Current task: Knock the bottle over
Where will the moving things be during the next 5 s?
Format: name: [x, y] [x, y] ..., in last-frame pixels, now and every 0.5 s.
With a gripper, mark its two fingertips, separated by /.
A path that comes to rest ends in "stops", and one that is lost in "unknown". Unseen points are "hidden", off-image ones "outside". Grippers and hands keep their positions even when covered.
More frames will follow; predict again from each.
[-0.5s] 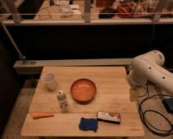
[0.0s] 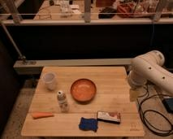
robot's right gripper: [134, 100]/[128, 81] [134, 100]/[128, 81] [133, 100]/[128, 81] [126, 100]/[121, 80] [121, 100]/[115, 81] [116, 101]/[109, 81] [111, 102]/[103, 82] [105, 103]/[96, 84] [100, 104]/[89, 86] [94, 104]/[84, 88] [90, 103]/[82, 92]

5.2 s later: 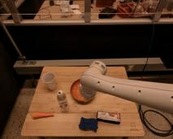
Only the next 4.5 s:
small clear bottle with white cap: [63, 102] [63, 102] [63, 102] [63, 102] [63, 102] [63, 102] [62, 102] [62, 101] [60, 100] [59, 99]
robot's right gripper: [88, 102]/[82, 94] [83, 100]/[81, 97] [82, 101]/[79, 98] [77, 101]/[75, 99] [75, 102]/[72, 99] [72, 101]/[69, 99] [69, 100]/[68, 100] [69, 100]/[68, 99] [67, 99]/[66, 98] [66, 98]/[65, 97]

